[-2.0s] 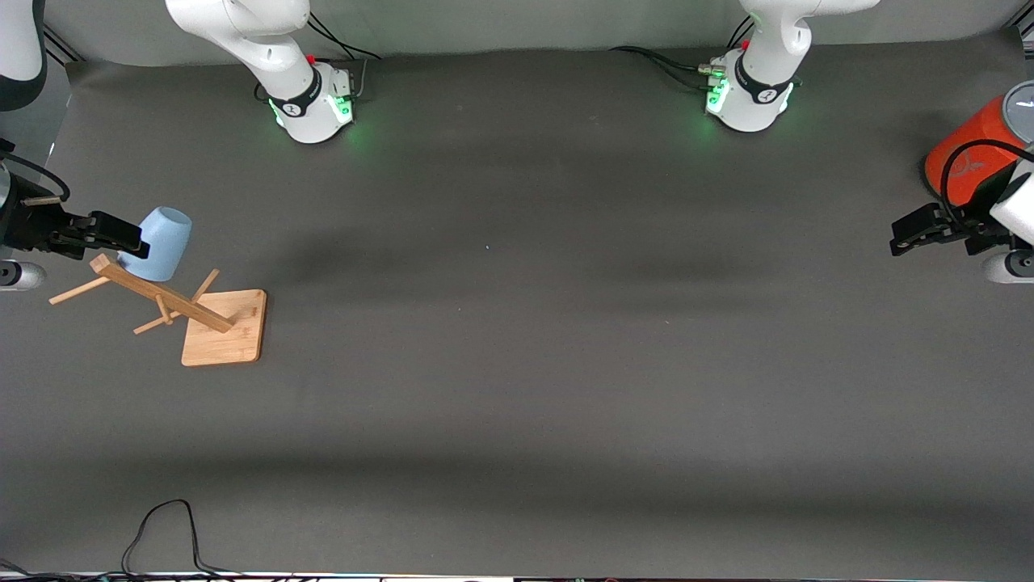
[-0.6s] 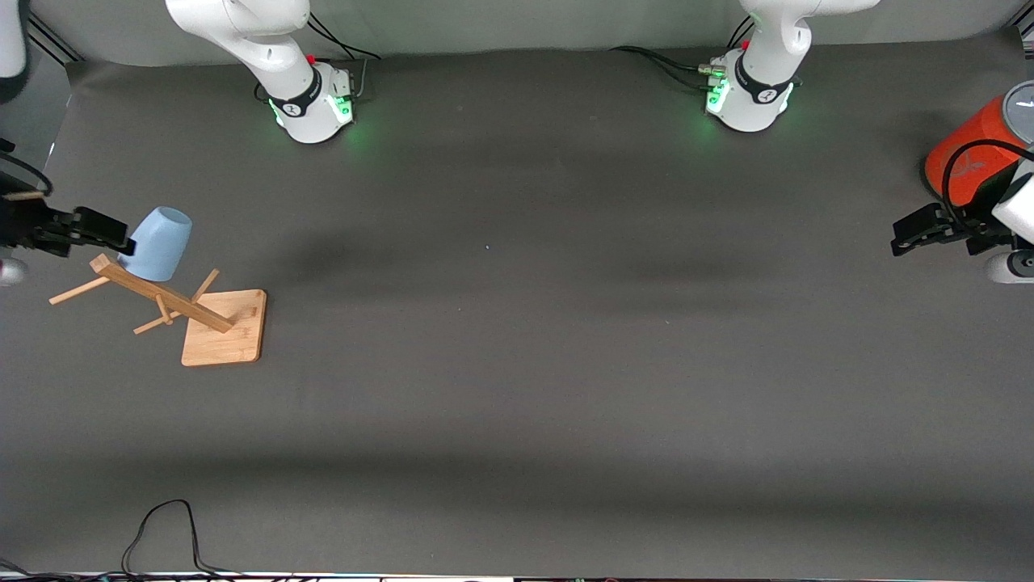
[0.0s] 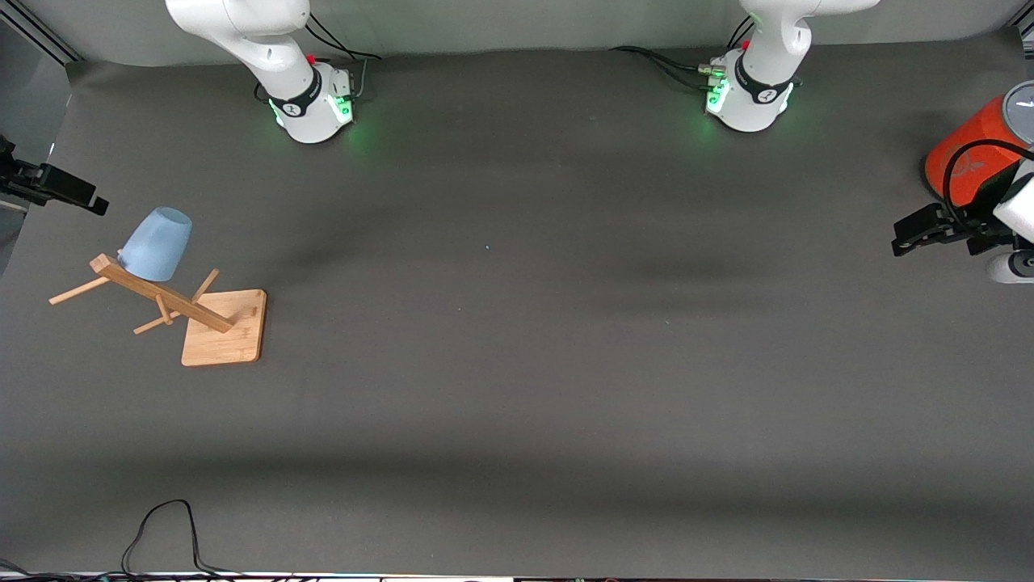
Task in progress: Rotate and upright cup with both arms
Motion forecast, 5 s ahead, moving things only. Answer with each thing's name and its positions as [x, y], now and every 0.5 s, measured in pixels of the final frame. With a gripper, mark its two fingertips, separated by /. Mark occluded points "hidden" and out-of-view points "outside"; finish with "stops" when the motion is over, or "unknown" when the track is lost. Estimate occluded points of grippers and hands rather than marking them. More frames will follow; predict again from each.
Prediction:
light blue cup: [157, 244] [157, 244] [157, 244] [157, 244] [157, 244] [157, 244] [155, 222] [196, 179] [299, 159] [411, 186] [521, 219]
robot's right gripper: [49, 201]/[103, 210] [75, 190]/[110, 226] [109, 221]/[139, 257] [135, 234]/[161, 269] [140, 235]/[165, 269] [143, 238]/[165, 267] [140, 222]/[163, 250] [175, 172]/[197, 204] [285, 145]/[301, 183] [416, 166]/[425, 208] [510, 202]/[511, 240]

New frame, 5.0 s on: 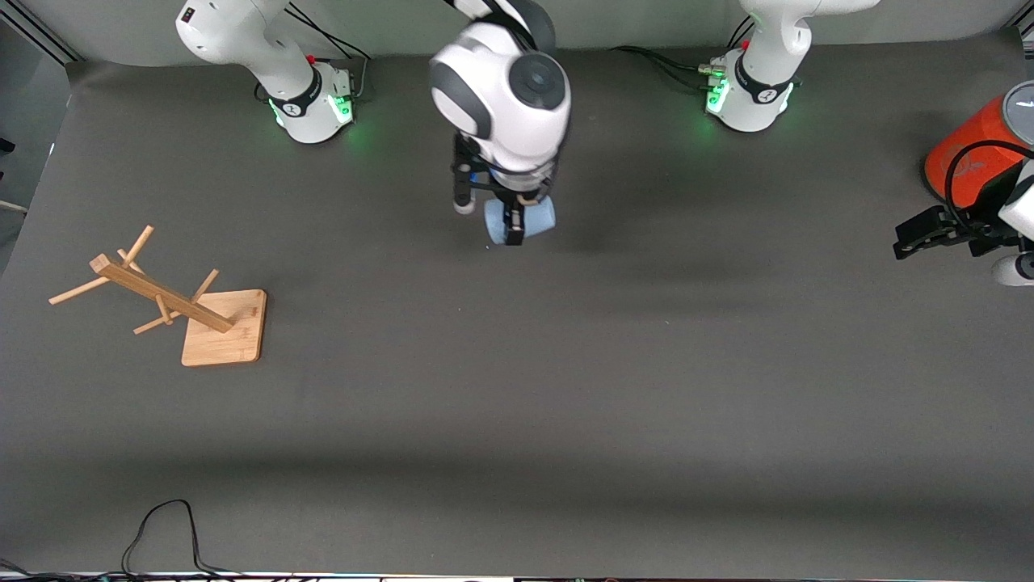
light blue cup: [520, 218] [533, 232] [545, 247] [556, 259] [554, 262] [554, 260] [554, 256] [554, 249] stops
robot's left gripper: [900, 253]/[970, 250] [899, 253]/[970, 251] [898, 253]/[968, 251] [901, 253]/[971, 250] [901, 253]/[972, 251] [900, 253]/[969, 251] [862, 255]/[929, 247] [746, 240]/[810, 226] [603, 244]/[654, 226] [541, 228]/[581, 213] [524, 228]/[560, 214]
robot's right gripper: [509, 201]/[510, 239] [541, 227]/[538, 259] [545, 243]/[542, 274] [546, 241]/[542, 276] [547, 237]/[544, 275] [492, 207]/[496, 254] [364, 195]/[385, 250] [192, 199]/[233, 245] [109, 216]/[160, 243] [91, 245]/[150, 253] [83, 259]/[143, 259]

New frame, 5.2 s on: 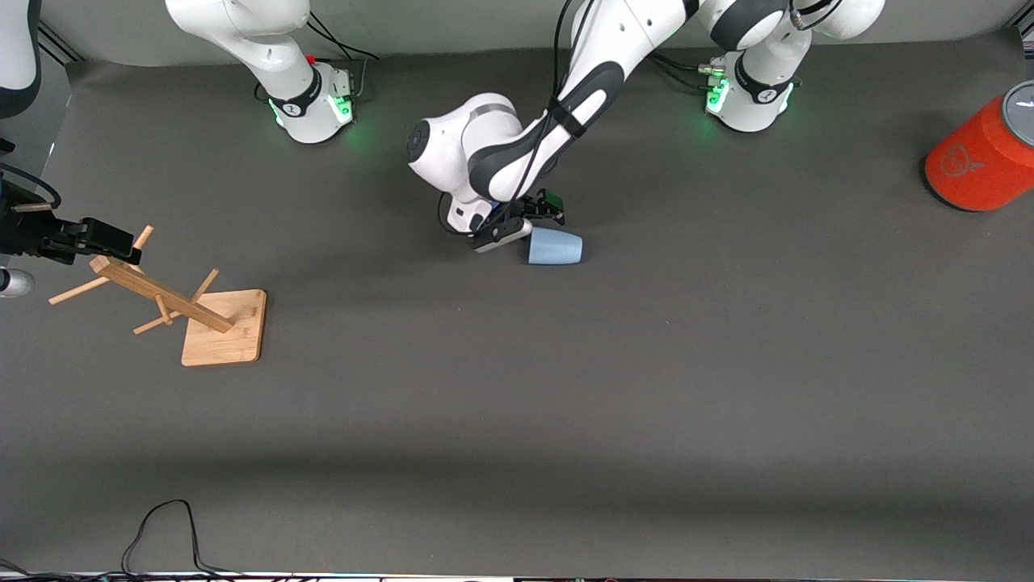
light blue cup: [554, 246] [561, 248] [570, 255] [581, 267] [573, 269] [550, 262] [536, 255] stops
robot's left gripper: [527, 235]/[562, 221] [538, 239]/[559, 230] [555, 243]/[559, 241] [577, 250]/[579, 249] [595, 270]/[598, 270] [574, 259]/[576, 259] [551, 245]/[553, 245] [541, 252]/[570, 244] [564, 265]/[612, 256] [692, 299]/[752, 293] [803, 263]/[872, 260]

